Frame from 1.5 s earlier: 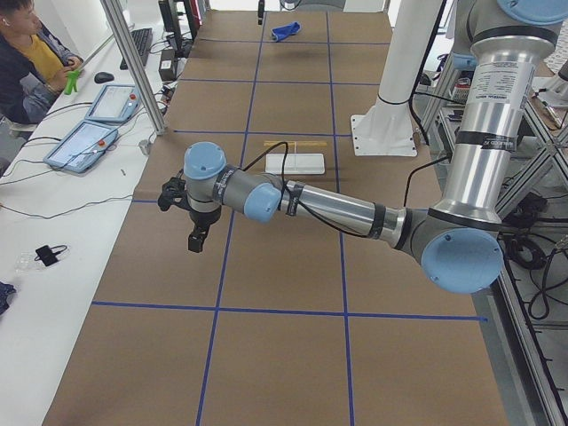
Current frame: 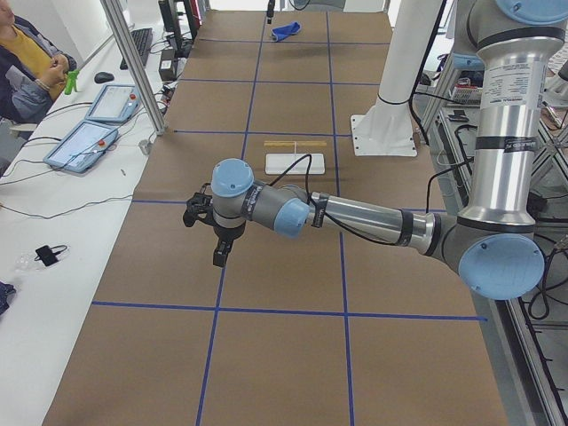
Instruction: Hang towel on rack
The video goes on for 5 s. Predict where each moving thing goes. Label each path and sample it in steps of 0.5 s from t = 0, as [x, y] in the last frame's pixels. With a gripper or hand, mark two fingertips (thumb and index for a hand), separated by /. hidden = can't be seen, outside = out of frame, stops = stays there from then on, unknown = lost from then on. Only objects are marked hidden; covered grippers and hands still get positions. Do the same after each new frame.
hand on the left: [60, 66]/[67, 69] [65, 63]/[70, 66] [69, 59]/[74, 62] [74, 59]/[79, 62] [76, 62]/[81, 64] [74, 65]/[79, 67] [75, 64]/[80, 66] [74, 57]/[80, 61] [64, 49]/[71, 51] [58, 46]/[65, 43] [57, 48]/[64, 46]
hand on the right: [57, 59]/[64, 67] outside outside outside outside outside outside outside outside [43, 28]/[51, 27] [43, 30]/[50, 32]
robot's right gripper: [272, 28]/[274, 22] [273, 34]/[275, 27] [274, 36]/[276, 31] [271, 36]/[272, 30] [269, 37]/[270, 32] [271, 38]/[271, 36] [269, 35]/[269, 32] [275, 35]/[275, 31] stops

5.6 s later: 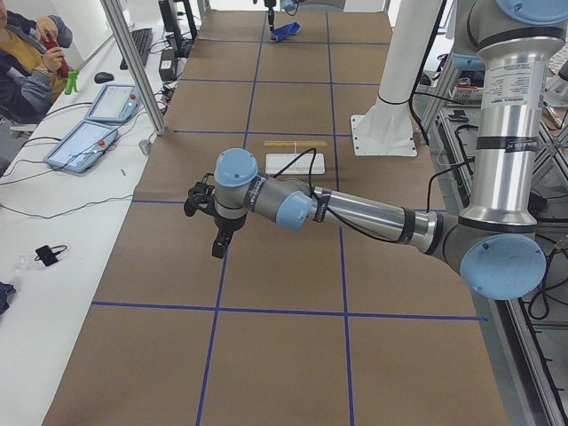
blue towel: [286, 31] [285, 31] [285, 32] [283, 32] [272, 31] [262, 29] [252, 29] [249, 34] [246, 41] [250, 55] [256, 60]
red bottle: [56, 54] [49, 47] [41, 40] [34, 33] [29, 25] [23, 17] [18, 11] [19, 12] [24, 18] [45, 41] [55, 44]
hand on the left: [55, 51]/[62, 49] [45, 44]/[52, 41] [35, 37]/[42, 32] [25, 30]/[33, 24] [19, 24]/[24, 17] [13, 18]/[16, 10] [7, 13]/[9, 5] [8, 14]/[10, 6] [14, 18]/[16, 11] [38, 34]/[45, 30] [48, 38]/[57, 34]
hand on the right: [42, 33]/[49, 37] [52, 41]/[60, 45] [63, 49]/[72, 53] [71, 56]/[81, 59] [72, 57]/[81, 59] [72, 58]/[82, 60] [73, 59]/[83, 60] [73, 59]/[83, 60] [71, 56]/[81, 57] [63, 41]/[75, 41] [56, 32]/[67, 32]
robot's left gripper: [221, 254]/[233, 227] [221, 254]/[233, 227] [221, 253]/[233, 227] [221, 252]/[233, 226] [221, 251]/[233, 225] [222, 249]/[234, 223] [221, 237]/[233, 211] [217, 197]/[221, 169] [226, 170]/[225, 142] [235, 148]/[227, 123] [247, 115]/[229, 95]
robot's right gripper: [274, 36]/[275, 34] [275, 36]/[276, 33] [276, 36]/[277, 34] [277, 37]/[277, 35] [276, 37]/[276, 37] [266, 28]/[266, 28] [250, 18]/[250, 18] [240, 16]/[240, 16] [244, 23]/[245, 23] [248, 34]/[248, 34] [253, 39]/[253, 39]

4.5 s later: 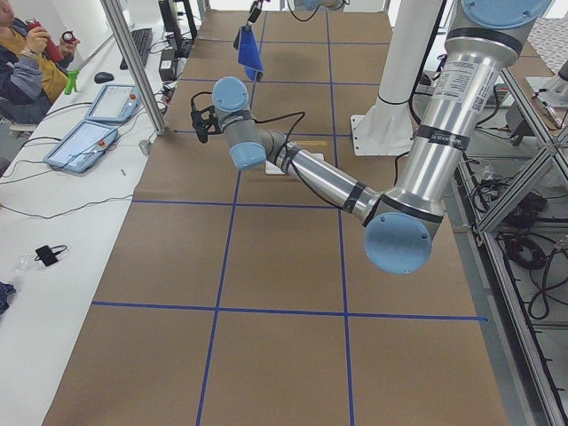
blue towel: [249, 54] [256, 60] [262, 66] hidden hidden [272, 76] [274, 77] [276, 78] [276, 79] [276, 86] [277, 94]
red bottle: [44, 41] [54, 44] [63, 47] [64, 40] [65, 35] hidden hidden [138, 12] stops
hand on the left: [37, 34]/[44, 29] [48, 37]/[56, 34] [58, 41]/[67, 38] [59, 37]/[68, 33] [59, 33]/[68, 30] [54, 39]/[60, 37] [58, 57]/[64, 57] [61, 75]/[67, 76] [60, 82]/[66, 84] stops
hand on the right: [64, 42]/[75, 42] [56, 33]/[68, 33] [49, 25]/[60, 25] [55, 38]/[64, 37] [62, 46]/[70, 44] [91, 3]/[97, 1] [107, 6]/[114, 4] [121, 12]/[128, 9] [66, 59]/[73, 67] [59, 74]/[65, 81] [58, 80]/[65, 85]
robot's left gripper: [234, 150]/[227, 124] [246, 118]/[228, 98] [267, 89]/[247, 74] [271, 83]/[250, 70] [274, 75]/[252, 64] [275, 75]/[253, 65] [275, 75]/[253, 64] [275, 75]/[258, 67] [269, 72]/[266, 70] [268, 71]/[267, 71] [269, 74]/[269, 74]
robot's right gripper: [247, 34]/[247, 34] [252, 39]/[252, 39] [260, 46]/[260, 46] [264, 53]/[263, 53] [267, 55]/[267, 55] [273, 56]/[272, 56] [276, 56]/[276, 56] [275, 56]/[275, 56] [274, 55]/[274, 55] [276, 55]/[267, 51] [280, 55]/[265, 47]

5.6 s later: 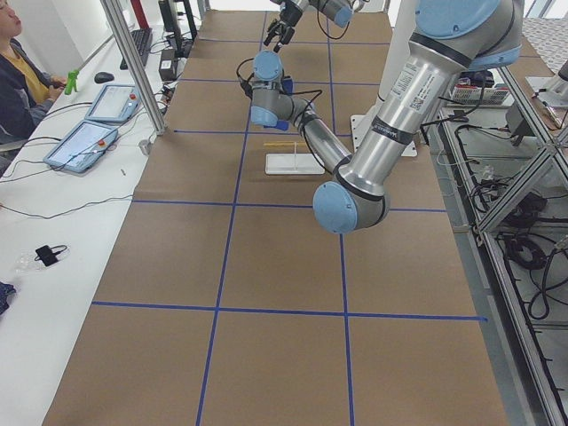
blue towel: [280, 105] [283, 121] [286, 137] [288, 149] stops
hand on the left: [59, 89]/[64, 89] [56, 93]/[62, 94] [54, 96]/[59, 99] [52, 99]/[58, 103] [52, 99]/[58, 101] [52, 99]/[59, 102] [52, 99]/[59, 101] [52, 99]/[59, 101] [51, 98]/[59, 100] [51, 96]/[59, 98] [54, 91]/[61, 93]
hand on the right: [59, 81]/[67, 84] [58, 84]/[64, 88] [56, 86]/[61, 93] [53, 89]/[58, 96] [48, 89]/[54, 96] [41, 92]/[46, 99] [42, 89]/[48, 97] [43, 86]/[49, 94] [45, 84]/[52, 92] [54, 85]/[58, 93] [58, 82]/[63, 89]
robot's left gripper: [280, 91]/[279, 90] [287, 115]/[287, 114] [285, 133]/[285, 133] [282, 146]/[282, 145] [281, 153]/[281, 152] [285, 169]/[274, 155] [273, 177]/[257, 158] [243, 201]/[233, 177] [212, 244]/[210, 216] [190, 292]/[201, 264] [208, 298]/[218, 269]
robot's right gripper: [273, 54]/[267, 48] [266, 44]/[264, 38] [262, 41]/[261, 35] [261, 41]/[260, 34] [261, 40]/[260, 34] [261, 41]/[259, 34] [259, 40]/[259, 33] [256, 32]/[257, 26] [266, 23]/[265, 17] [271, 20]/[270, 13] [273, 17]/[274, 10]

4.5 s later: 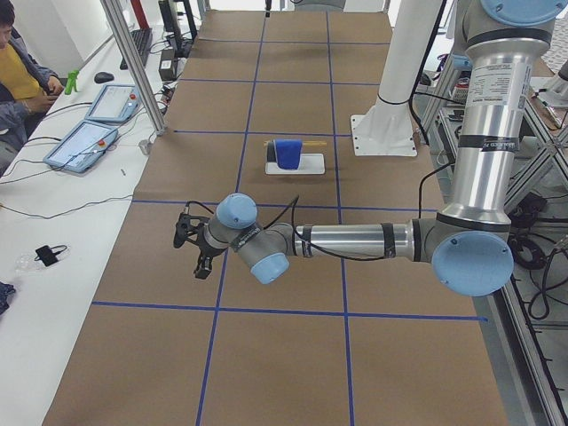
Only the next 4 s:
hand on the left: [51, 97]/[59, 99] [54, 91]/[61, 94] stops
hand on the right: [53, 85]/[58, 93] [58, 82]/[62, 89] stops
robot's left gripper: [191, 290]/[200, 262] [206, 299]/[217, 270] [228, 295]/[236, 265] [231, 289]/[240, 260] [227, 283]/[237, 255] [228, 284]/[238, 255] [227, 281]/[237, 252] [226, 278]/[237, 250] [225, 276]/[237, 248]

